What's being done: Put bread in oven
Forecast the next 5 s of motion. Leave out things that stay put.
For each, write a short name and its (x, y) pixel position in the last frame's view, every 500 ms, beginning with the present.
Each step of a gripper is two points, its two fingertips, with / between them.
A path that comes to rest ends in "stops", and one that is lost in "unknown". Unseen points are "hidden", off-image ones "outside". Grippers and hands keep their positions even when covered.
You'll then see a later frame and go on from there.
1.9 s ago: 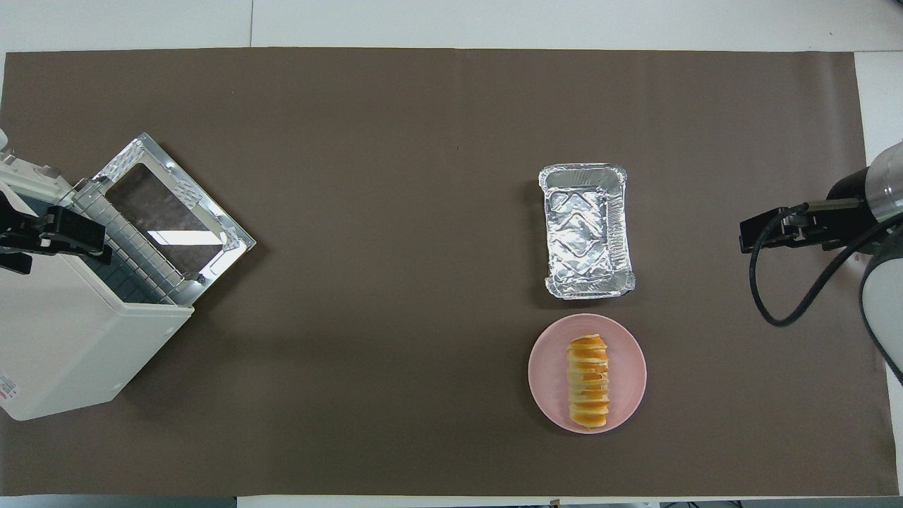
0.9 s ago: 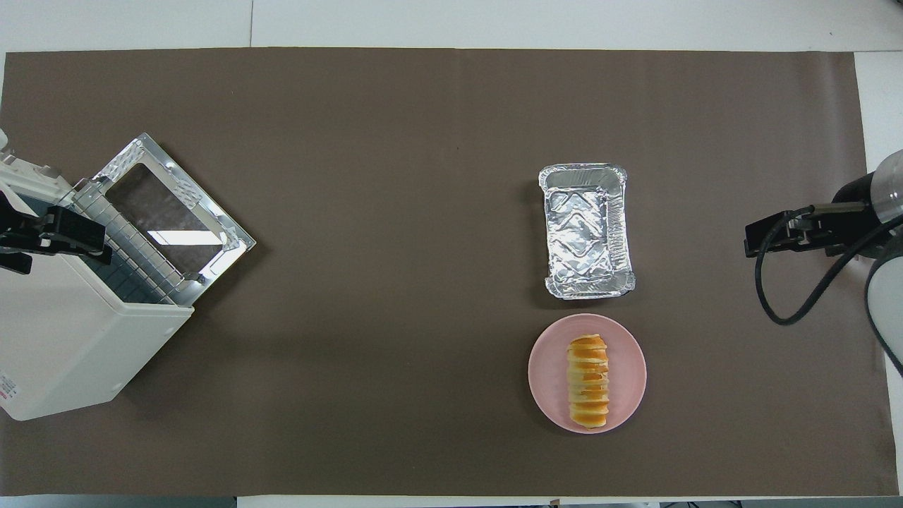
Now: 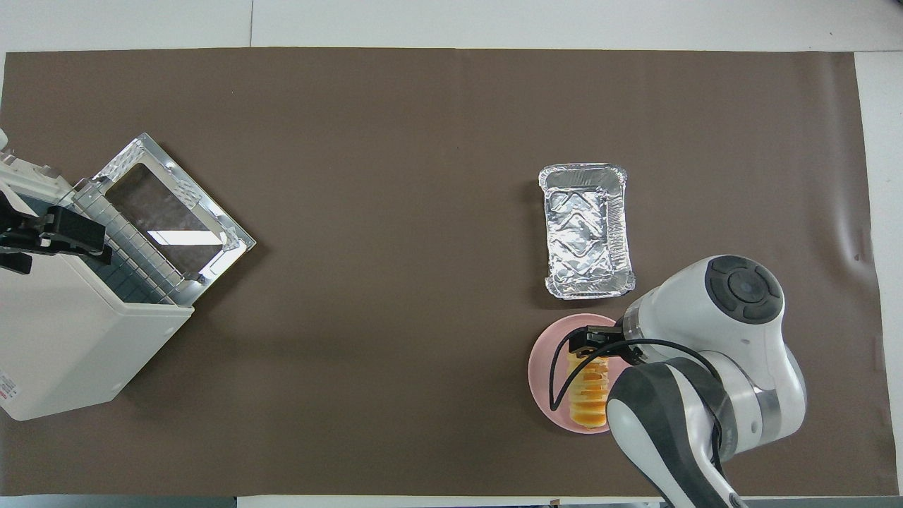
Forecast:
golden bread roll: (588, 381) (588, 381) (587, 380) (593, 356) (608, 294) (593, 232) (578, 227) (572, 239) stops
robot's right gripper: (638, 355)/(583, 349) (619, 373)/(572, 363) (600, 377)/(579, 372) (591, 365)/(586, 364) (618, 295)/(613, 294) (600, 214)/(596, 213) (586, 224)/(582, 224) (589, 233)/(571, 232) (640, 216)/(589, 214) (664, 237)/(615, 233) (648, 249)/(623, 244)

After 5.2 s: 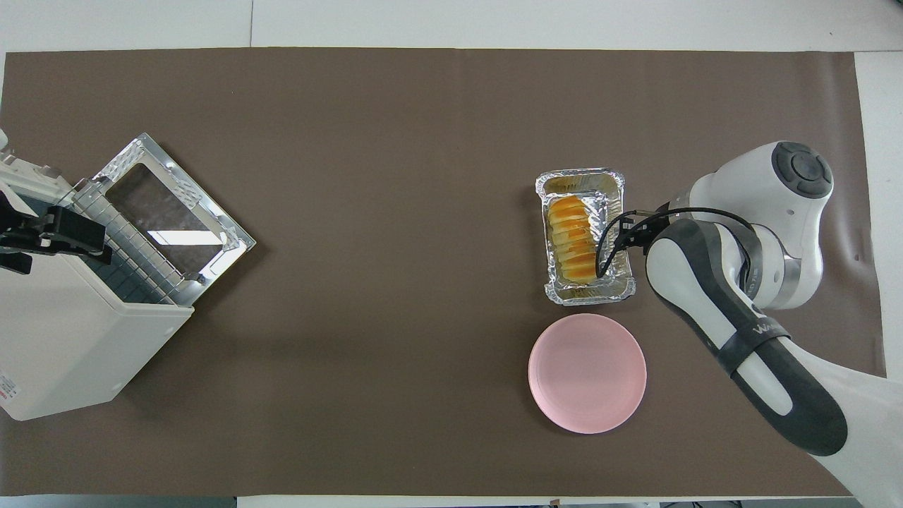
golden bread roll: (571, 240) (574, 215) (452, 180) (396, 190) (391, 196) (391, 196) (391, 196) (391, 196) (391, 196) hidden hidden
aluminium foil tray: (584, 237) (584, 211) (459, 177) (400, 188) stops
robot's left gripper: (101, 256)/(24, 265) (101, 256)/(24, 265) (101, 256)/(24, 265) (101, 256)/(24, 265) (101, 256)/(24, 265) (101, 256)/(25, 265) (125, 237)/(48, 243) (284, 201)/(216, 199) (407, 193)/(351, 188) (457, 209)/(406, 205) (458, 213)/(407, 209)
robot's right gripper: (639, 249)/(627, 247) (629, 221)/(628, 221) (512, 192)/(511, 192) (439, 206)/(438, 206) (446, 206)/(433, 203) (534, 176)/(478, 167) (719, 181)/(653, 187) (801, 221)/(724, 228) (824, 230)/(748, 232) stops

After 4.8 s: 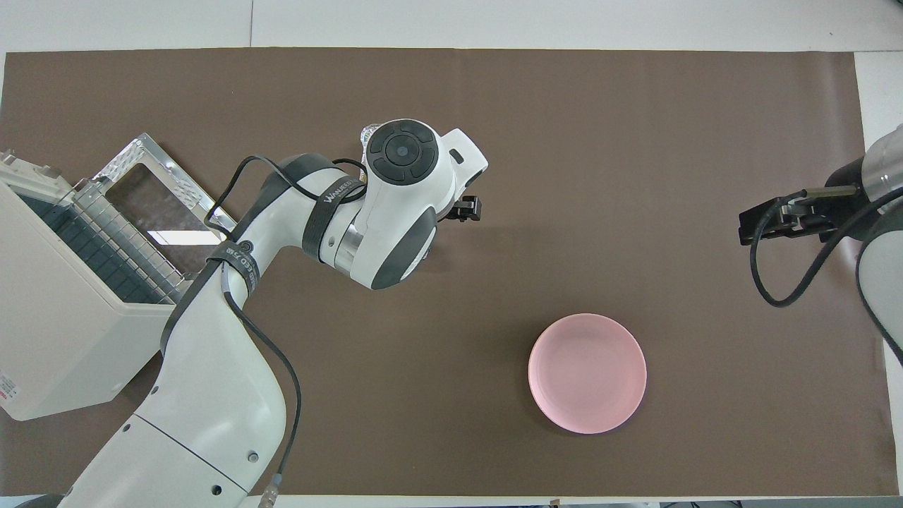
golden bread roll: hidden hidden hidden hidden hidden (221, 164) (155, 184) (95, 227) (92, 247) (97, 260) (97, 258)
aluminium foil tray: (397, 193) (397, 193) (397, 193) (395, 195) (353, 188) (215, 161) (152, 180) (94, 223) (89, 241) (92, 250) (92, 248)
robot's left gripper: (459, 212)/(408, 208) (457, 215)/(407, 214) (454, 219)/(416, 219) (431, 220)/(430, 220) (400, 202)/(399, 202) (263, 150)/(262, 151) (187, 173)/(186, 173) (141, 203)/(140, 204) (130, 227)/(129, 228) (134, 246)/(133, 247) (133, 240)/(131, 242)

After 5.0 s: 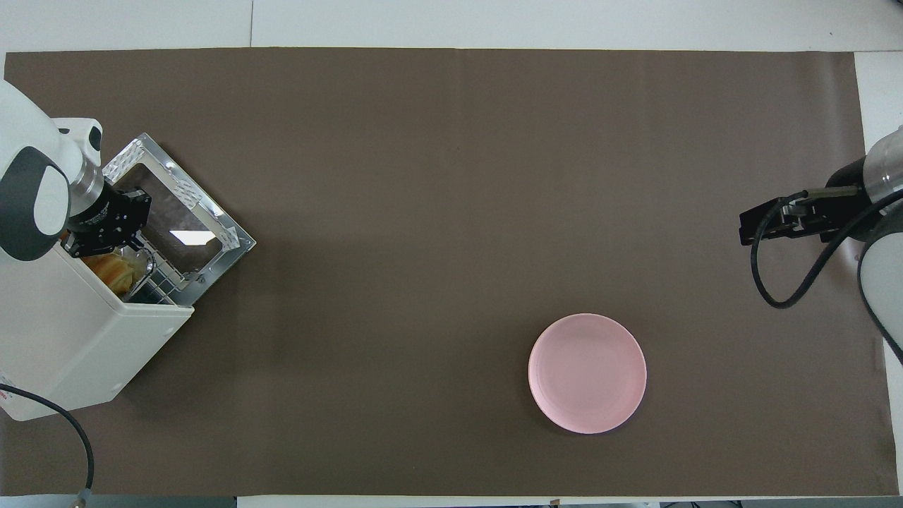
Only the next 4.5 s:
robot's left gripper: (133, 239)/(130, 242) (147, 208)/(104, 239) (127, 165)/(64, 199) (88, 225)/(8, 248) (66, 282)/outside (71, 272)/outside (95, 263)/(15, 270) (94, 254)/(14, 256) (101, 229)/(25, 232) (101, 221)/(26, 224)

